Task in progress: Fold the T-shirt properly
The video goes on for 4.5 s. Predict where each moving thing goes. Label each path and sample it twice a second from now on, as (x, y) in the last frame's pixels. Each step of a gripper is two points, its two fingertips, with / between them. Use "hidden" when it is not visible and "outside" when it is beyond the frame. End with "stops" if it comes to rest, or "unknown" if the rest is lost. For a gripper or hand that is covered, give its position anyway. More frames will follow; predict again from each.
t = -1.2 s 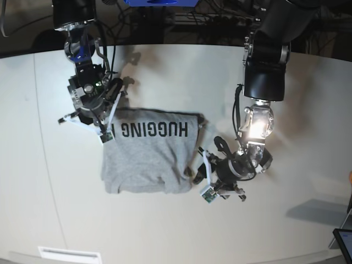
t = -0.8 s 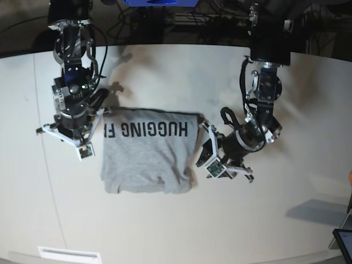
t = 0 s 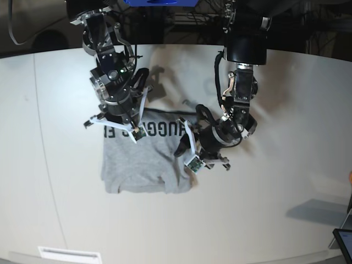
robot's left gripper: (186, 160)/(177, 151) (198, 161)/(189, 152) (217, 168)/(205, 160) (241, 141)/(230, 133) (236, 98)/(225, 89) (232, 53)/(221, 44) (229, 24)/(218, 15) (233, 5)/(224, 2) (208, 10)/(199, 8) (198, 14)/(189, 12)
robot's right gripper: (125, 124)/(121, 126) (125, 121)/(121, 122) (126, 143)/(122, 144) (79, 144)/(76, 144) (49, 110)/(46, 111) (50, 66)/(46, 66) (54, 27)/(50, 27) (83, 2)/(80, 2) (99, 24)/(97, 24) (108, 24)/(106, 24)

